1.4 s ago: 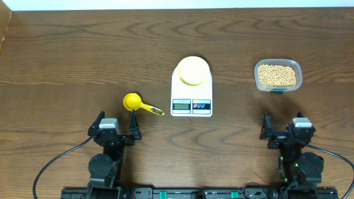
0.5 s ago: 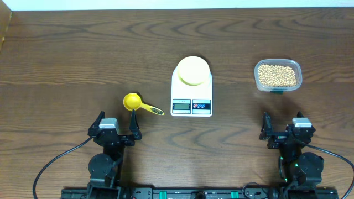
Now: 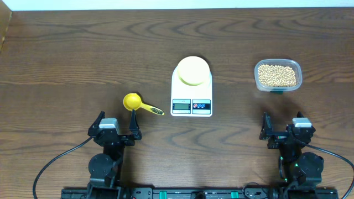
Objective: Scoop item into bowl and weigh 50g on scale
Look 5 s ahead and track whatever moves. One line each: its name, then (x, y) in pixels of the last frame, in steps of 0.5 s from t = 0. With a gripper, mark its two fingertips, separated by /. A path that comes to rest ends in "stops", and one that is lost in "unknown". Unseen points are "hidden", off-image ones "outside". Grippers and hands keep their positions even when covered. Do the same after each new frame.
robot's left gripper: (104, 113)/(133, 111) (104, 113)/(133, 111) (104, 113)/(133, 111) (104, 113)/(133, 111) (104, 113)/(133, 111) (104, 113)/(133, 111) (104, 113)/(133, 111) (104, 112)/(132, 111) (99, 112)/(129, 110) (101, 108)/(130, 103) (124, 111)/(151, 110)

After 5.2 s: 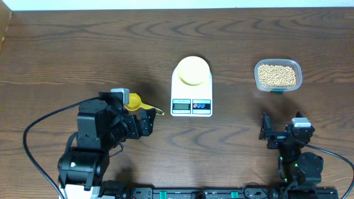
yellow measuring scoop: (141, 104) (141, 104) (141, 104) (141, 104) (141, 105) (139, 106) (136, 107) (134, 114) (136, 125) (139, 130) (140, 134)
robot's left gripper: (129, 111)/(154, 111) (116, 121)/(140, 109) (111, 134)/(131, 114) (115, 131)/(130, 112) (123, 118)/(134, 103) (129, 111)/(129, 110) (121, 109)/(121, 108) (119, 117)/(119, 116) (121, 128)/(121, 127) (126, 139)/(126, 138) (127, 142)/(127, 141)

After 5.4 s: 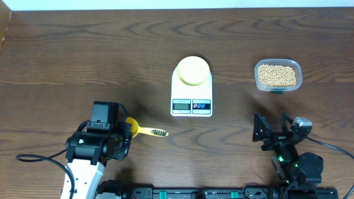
yellow measuring scoop: (141, 129) (141, 129) (141, 129) (141, 129) (141, 128) (149, 126) (159, 121) (167, 121) (170, 121) (172, 121) (174, 124)
robot's left gripper: (127, 137)/(127, 136) (128, 138)/(128, 137) (128, 138)/(128, 137) (128, 137)/(128, 136) (130, 137)/(130, 136) (136, 133)/(136, 132) (148, 125)/(148, 125) (154, 128)/(154, 127) (159, 126)/(159, 125) stops
robot's right gripper: (257, 115)/(281, 114) (249, 118)/(262, 119) (245, 113)/(258, 119) (232, 111)/(243, 120) (219, 118)/(231, 123) (196, 125)/(210, 126) (180, 123)/(191, 121) (172, 121)/(180, 119) (172, 122)/(176, 121) stops

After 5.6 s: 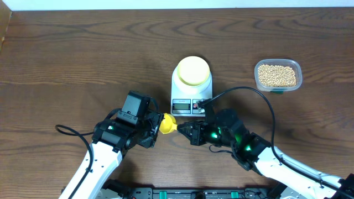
yellow measuring scoop: (177, 127) (195, 129) (213, 132) (235, 129) (259, 118) (264, 116) (265, 111) stops
robot's left gripper: (156, 133)/(161, 117) (152, 132)/(158, 116) (151, 131)/(157, 115) (151, 131)/(157, 115) (151, 132)/(157, 115) (169, 124)/(169, 123) (191, 114)/(192, 114) (197, 110)/(198, 110) (194, 101)/(195, 100) (195, 100)/(195, 100) (195, 104)/(196, 103)
robot's right gripper: (178, 127)/(178, 127) (202, 129)/(202, 129) (213, 132)/(213, 132) (238, 134)/(238, 134) (262, 120)/(262, 120) (265, 121)/(265, 121) (265, 116)/(265, 116) stops

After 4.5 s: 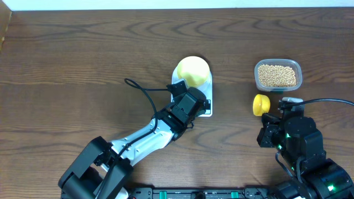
robot's left gripper: (195, 100)/(195, 100) (195, 104)/(196, 103) (196, 105)/(196, 104) (196, 104)/(197, 104) (196, 105)/(197, 105) (190, 108)/(191, 108) (144, 108)/(170, 102) (155, 109)/(176, 128) (143, 102)/(165, 123) stops

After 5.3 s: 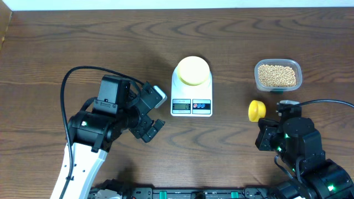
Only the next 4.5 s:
yellow measuring scoop: (261, 117) (261, 119) (261, 119) (261, 120) (258, 112) (254, 98) (258, 96) (266, 106) (271, 101) (270, 98)
robot's right gripper: (260, 120)/(260, 120) (260, 122)/(260, 122) (260, 123)/(260, 123) (260, 123)/(260, 123) (265, 119)/(265, 119) (255, 102)/(255, 102) (256, 96)/(256, 96) (264, 109)/(264, 109) (268, 104)/(268, 104) (263, 104)/(263, 104)

